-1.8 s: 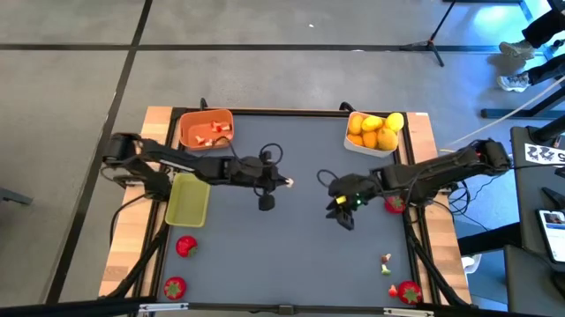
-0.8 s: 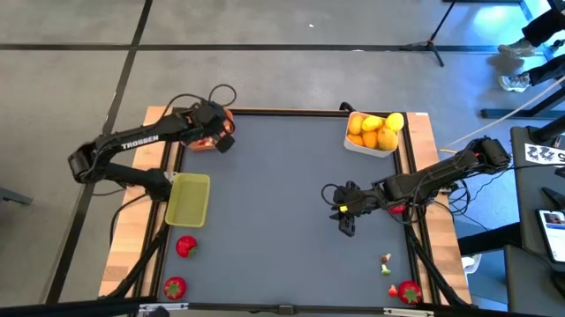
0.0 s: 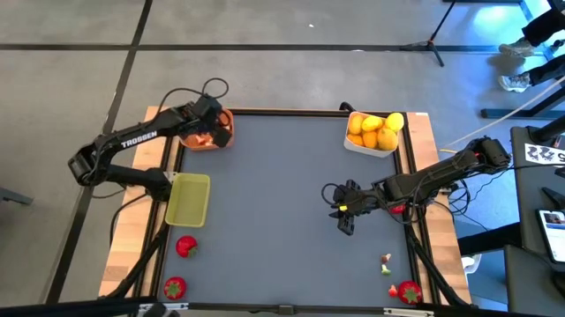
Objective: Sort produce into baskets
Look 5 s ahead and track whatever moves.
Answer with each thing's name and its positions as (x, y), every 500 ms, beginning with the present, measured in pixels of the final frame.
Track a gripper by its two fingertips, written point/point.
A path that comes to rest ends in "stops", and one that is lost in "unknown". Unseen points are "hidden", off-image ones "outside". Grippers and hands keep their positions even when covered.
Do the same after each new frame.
brown-capped toy mushroom: (386, 258) hidden hidden hidden hidden hidden hidden hidden (298, 197) (294, 194) (292, 193)
robot's left gripper: (214, 121)/(220, 126) (242, 140)/(246, 147) (259, 145)/(262, 152) (266, 154)/(269, 161) (268, 154)/(271, 161) (269, 154)/(271, 161) (273, 160)/(275, 167) (286, 174)/(286, 182) (292, 187)/(292, 196) (298, 189)/(297, 199) (300, 193)/(299, 200)
robot's right gripper: (329, 215)/(331, 208) (327, 228)/(328, 218) (359, 265)/(361, 252) (387, 266)/(389, 253) (385, 265)/(386, 251) (381, 257)/(381, 254) (345, 240)/(345, 237) (313, 212)/(314, 210) (293, 197)/(293, 195) stops

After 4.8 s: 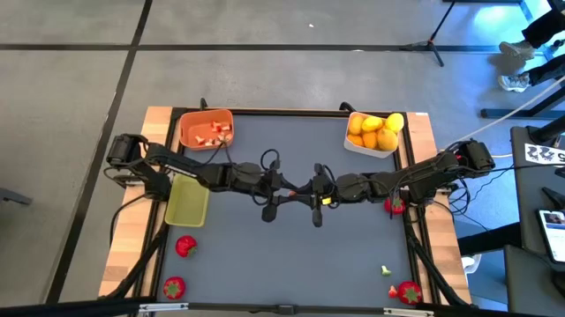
robot's left gripper: (299, 190)/(298, 199) (299, 197)/(299, 199) (297, 198)/(297, 198) (277, 180)/(277, 180) (241, 147)/(241, 148) (222, 128)/(223, 129) (219, 127)/(224, 132) (227, 132)/(232, 138) stops
robot's right gripper: (290, 195)/(290, 193) (290, 196)/(290, 193) (298, 208)/(298, 198) (324, 234)/(324, 223) (332, 238)/(333, 227) (332, 237)/(333, 226) (333, 240)/(334, 229) (355, 265)/(355, 255) (382, 276)/(384, 265) (387, 280)/(389, 270) (386, 275)/(386, 275)

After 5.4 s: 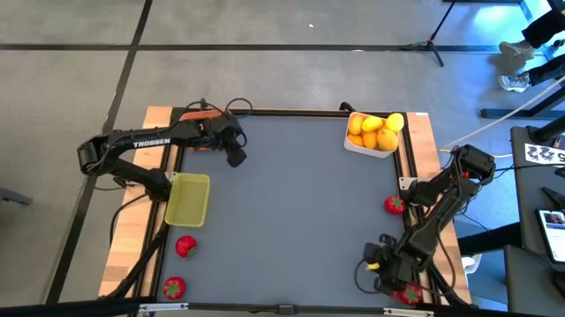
green-capped toy mushroom: hidden (334, 231) (312, 211) (304, 203) (301, 199) (296, 193) (289, 183) hidden hidden hidden hidden
robot's left gripper: (235, 139)/(240, 146) (260, 160)/(262, 168) (284, 181)/(284, 191) (296, 197)/(295, 207) (298, 194)/(298, 200) (298, 196)/(298, 197) (284, 182)/(284, 184) (244, 154)/(245, 156) (220, 135)/(221, 136) (212, 128)/(215, 131) (225, 136)/(232, 142)
robot's right gripper: (374, 271)/(374, 271) (343, 241)/(343, 241) (314, 213)/(314, 212) (301, 197)/(301, 197) (299, 197)/(299, 196) (299, 207)/(300, 202) (306, 218)/(308, 206) (298, 219)/(300, 208) (286, 224)/(288, 214) stops

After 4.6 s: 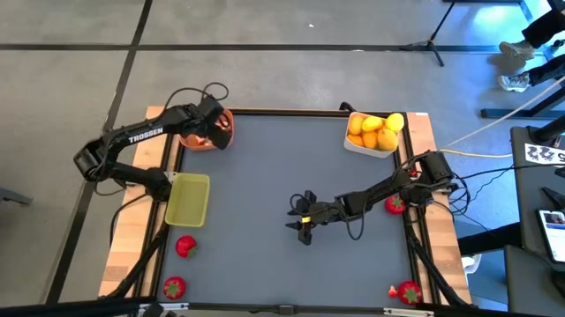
robot's left gripper: (212, 128)/(217, 132) (229, 142)/(235, 149) (242, 188)/(244, 197) (249, 195)/(249, 204) (248, 195)/(249, 212) (240, 211)/(240, 230) (205, 236)/(204, 257) (199, 237)/(196, 259) (186, 234)/(185, 259) stops

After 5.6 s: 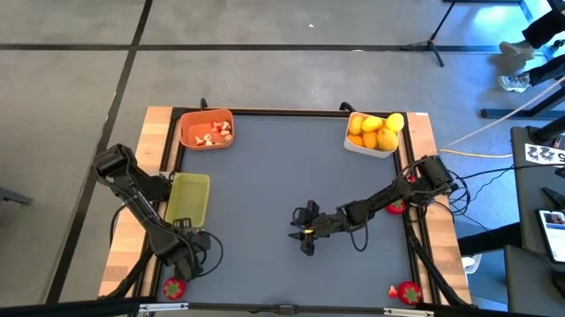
robot's left gripper: (189, 246)/(190, 254) (200, 246)/(201, 262) (208, 248)/(208, 268) (212, 251)/(211, 272) (205, 252)/(204, 277) (198, 255)/(199, 279) (178, 242)/(182, 266) (173, 236)/(178, 258) (172, 240)/(177, 258) (173, 245)/(177, 261) (177, 243)/(181, 259)

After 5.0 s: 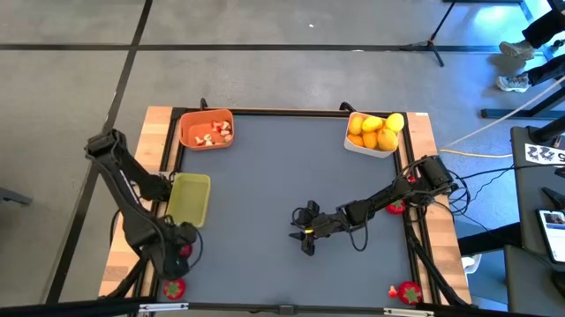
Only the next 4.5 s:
red tomato: (182, 248) (189, 219) (190, 191) (193, 186) hidden hidden hidden hidden hidden (198, 191)
robot's left gripper: (177, 243)/(181, 259) (189, 222)/(197, 236) (182, 190)/(195, 199) (182, 186)/(197, 192) (182, 185)/(197, 190) (182, 185)/(197, 190) (181, 185)/(197, 190) (184, 185)/(204, 193) (197, 190)/(215, 201) (228, 232)/(234, 251)

